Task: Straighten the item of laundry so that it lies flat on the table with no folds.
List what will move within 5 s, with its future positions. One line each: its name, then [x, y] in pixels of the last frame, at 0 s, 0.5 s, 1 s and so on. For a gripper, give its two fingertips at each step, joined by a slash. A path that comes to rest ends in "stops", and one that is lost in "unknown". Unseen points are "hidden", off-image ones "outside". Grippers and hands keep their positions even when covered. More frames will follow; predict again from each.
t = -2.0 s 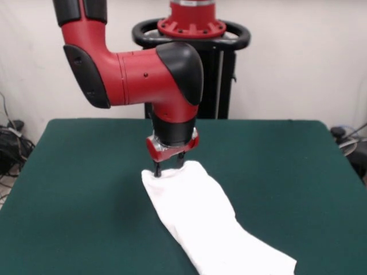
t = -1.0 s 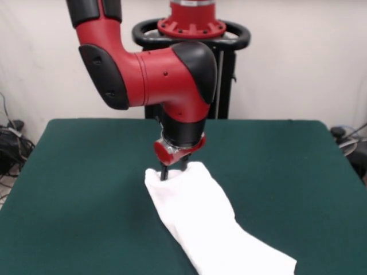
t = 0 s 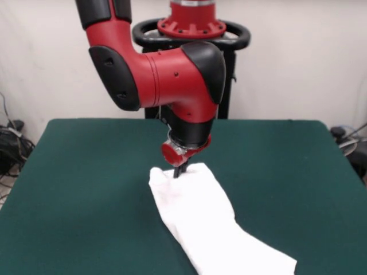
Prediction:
white printed T-shirt: [215, 231] [215, 231] [213, 227] [212, 222] [215, 216] [206, 192] [197, 169] [196, 162] [197, 158] [198, 159] [202, 160]
gripper: [183, 173]/[183, 173] [182, 173]/[182, 173] [183, 155]/[183, 155] [178, 138]/[178, 138] [189, 125]/[189, 125] [183, 87]/[183, 87] [178, 56]/[178, 56] [182, 50]/[182, 50] [187, 43]/[187, 43] [192, 44]/[192, 44] [213, 48]/[213, 48]

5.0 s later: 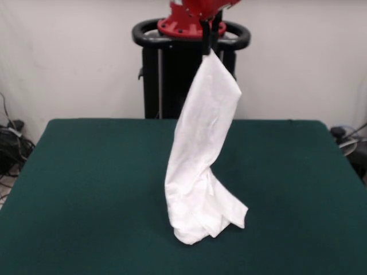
white printed T-shirt: [202, 160] [201, 162] [195, 171] [190, 176] [187, 179] [184, 180] stops
gripper: [213, 48]/[213, 48] [214, 50]/[214, 50] [214, 72]/[214, 72] [200, 94]/[200, 94] [186, 98]/[186, 98] [173, 106]/[173, 106] [162, 114]/[162, 114] [158, 116]/[158, 116] [161, 114]/[158, 119] [163, 112]/[155, 122] [165, 114]/[155, 124]

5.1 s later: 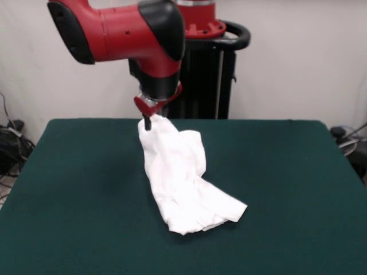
gripper: [165, 115]/[154, 125] [176, 129]/[164, 139] [196, 146]/[184, 154] [207, 147]/[195, 155] [219, 154]/[208, 163] [221, 163]/[210, 173] [227, 171]/[215, 181] [228, 182]/[216, 192] [231, 197]/[218, 209] [235, 202]/[222, 213] [242, 202]/[230, 214]

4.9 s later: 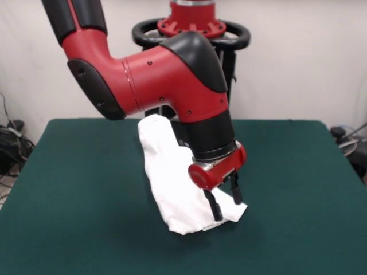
white printed T-shirt: [181, 179] [181, 179] [181, 179] [182, 180] [182, 180] [182, 180] [182, 180] [181, 180] [176, 177] [170, 174] [165, 171]
gripper: [239, 202]/[227, 214] [245, 203]/[233, 215] [242, 203]/[232, 215] [240, 204]/[230, 216] [242, 206]/[232, 218] [242, 207]/[232, 219] [237, 215]/[237, 215] [236, 215]/[236, 215] [225, 202]/[225, 202] [204, 180]/[204, 180] [182, 147]/[182, 147]

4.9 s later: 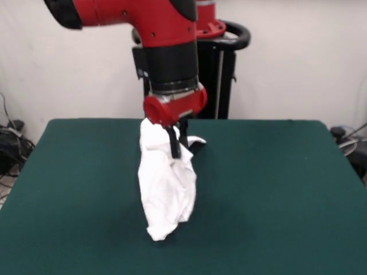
white printed T-shirt: [167, 174] [153, 162] [144, 152] [160, 146] [186, 147] [194, 148] [197, 145] [216, 124] [228, 101] [228, 70] [224, 52]
gripper: [185, 154]/[185, 154] [168, 117]/[168, 117] [156, 73]/[156, 73] [164, 28]/[164, 28] [194, 31]/[194, 31] [215, 38]/[215, 38] [215, 35]/[215, 35] [226, 12]/[226, 12] outside outside outside

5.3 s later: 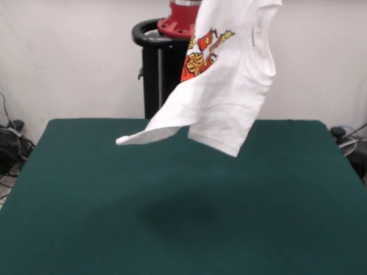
white printed T-shirt: [220, 53] [233, 79] [221, 88] [236, 89] [234, 121] [240, 143] [231, 147] [202, 134] [189, 107] [203, 103] [126, 106]
gripper: outside outside outside outside outside [253, 29]/[253, 29] [231, 37]/[231, 37] [210, 20]/[210, 20] outside outside outside

